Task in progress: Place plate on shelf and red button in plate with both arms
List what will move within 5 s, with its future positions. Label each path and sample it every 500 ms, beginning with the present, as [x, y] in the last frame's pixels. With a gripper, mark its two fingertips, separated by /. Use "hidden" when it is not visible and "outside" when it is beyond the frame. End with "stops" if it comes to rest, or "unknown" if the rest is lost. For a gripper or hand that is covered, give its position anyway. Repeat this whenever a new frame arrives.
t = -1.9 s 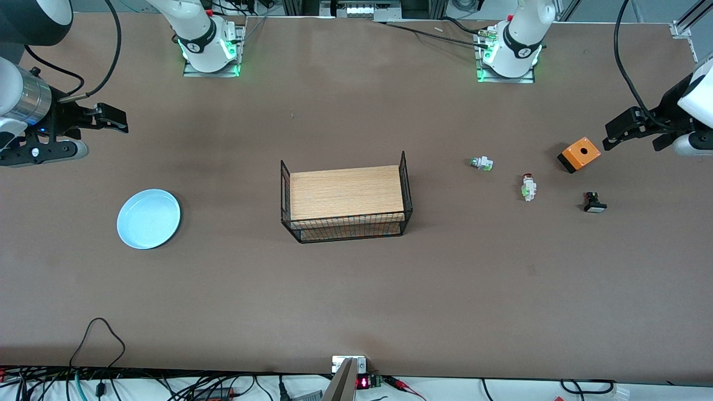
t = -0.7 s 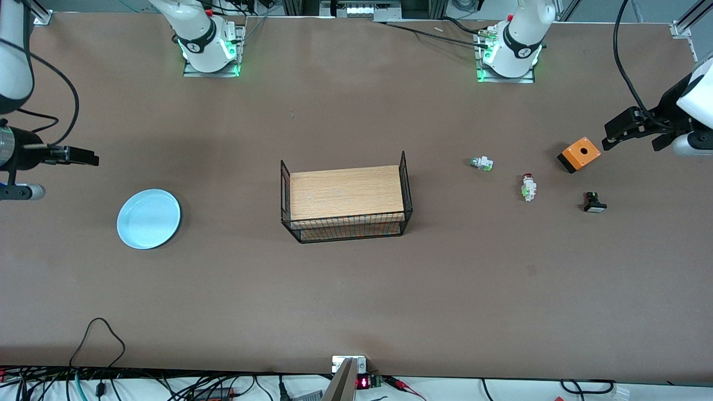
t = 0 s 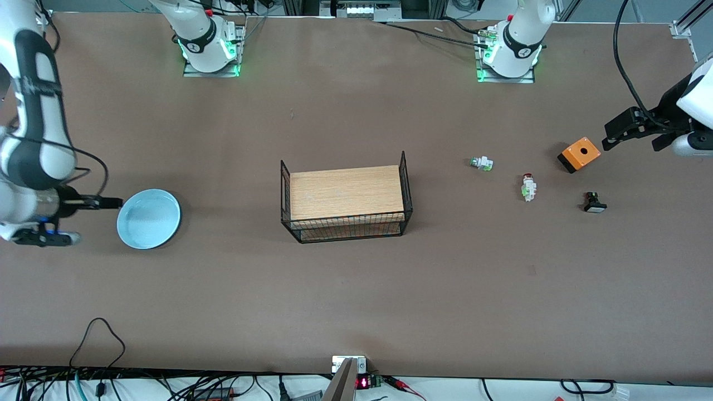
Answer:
light blue plate: [148, 218] [148, 218] [148, 218] [148, 218] [151, 220] [154, 222] [155, 220] [149, 208] [150, 191] [187, 176] [239, 167]
robot's left gripper: [605, 147]/[651, 147] [605, 147]/[652, 148] [606, 147]/[652, 148] [606, 147]/[652, 148] [606, 147]/[652, 148] [603, 149]/[649, 150] [596, 150]/[641, 151] [589, 149]/[632, 149] [573, 166]/[614, 167] [550, 184]/[587, 185] [533, 197]/[566, 198]
robot's right gripper: [85, 200]/[117, 202] [109, 217]/[139, 217] [107, 226]/[136, 223] [115, 229]/[140, 226] [119, 230]/[132, 228] [127, 225]/[128, 225] [129, 220]/[130, 220] [117, 213]/[118, 213] [115, 188]/[116, 189] [147, 165]/[148, 165] [204, 149]/[205, 150]

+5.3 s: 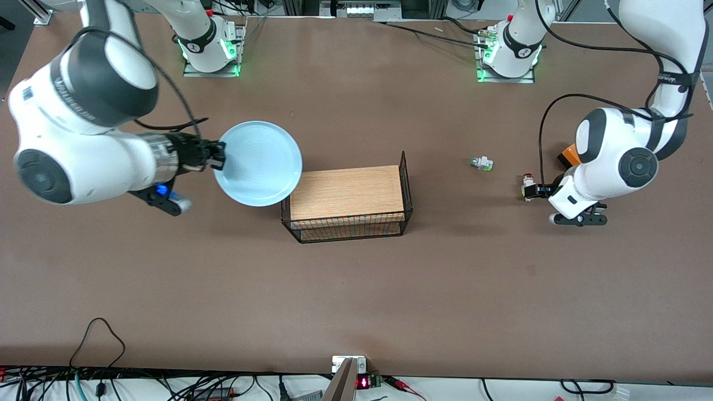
light blue plate: [257, 164] [307, 146] [329, 153] [344, 165] [350, 175] [351, 181] stops
red button with white body: [528, 187] [528, 187] [528, 187] [528, 187] [538, 188] [557, 190] [562, 188] [554, 183] [545, 179] hidden hidden
robot's left gripper: [528, 196]/[559, 196] [517, 192]/[545, 193] [514, 192]/[541, 193] [519, 192]/[533, 193] [529, 192]/[539, 193] [550, 193]/[562, 194] [558, 196]/[571, 197] [558, 189]/[572, 191] [538, 182]/[552, 185] [472, 163]/[486, 166] [416, 158]/[429, 161]
robot's right gripper: [222, 145]/[223, 146] [274, 126]/[275, 126] [295, 136]/[296, 137] [313, 147]/[314, 148] [320, 160]/[321, 160] [320, 166]/[321, 167] [320, 169]/[322, 170] [315, 170]/[322, 173] [309, 177]/[335, 190] [283, 173]/[315, 189] [176, 165]/[212, 175]

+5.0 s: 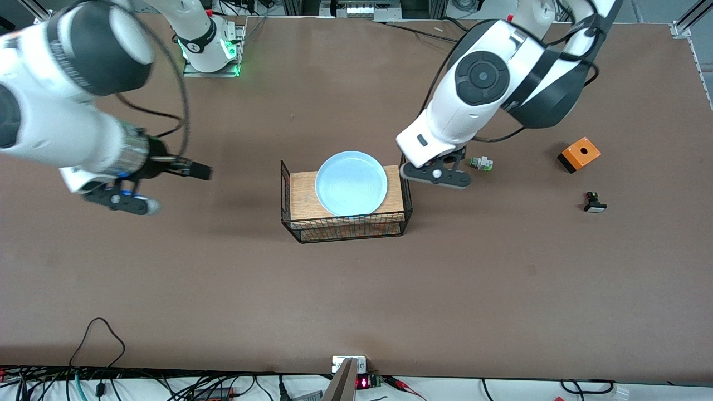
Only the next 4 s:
robot's left gripper: [414, 159]/[427, 162] [374, 173]/[387, 176] [350, 175]/[362, 177] [348, 182]/[360, 185] [336, 183]/[367, 190] [398, 179]/[441, 182] [532, 204]/[574, 195] [605, 190]/[652, 189] [606, 173]/[653, 171]
robot's right gripper: [171, 165]/[208, 175] [114, 173]/[153, 173] [109, 152]/[153, 150] [112, 132]/[156, 130] [100, 131]/[144, 131] [89, 137]/[132, 138] stops

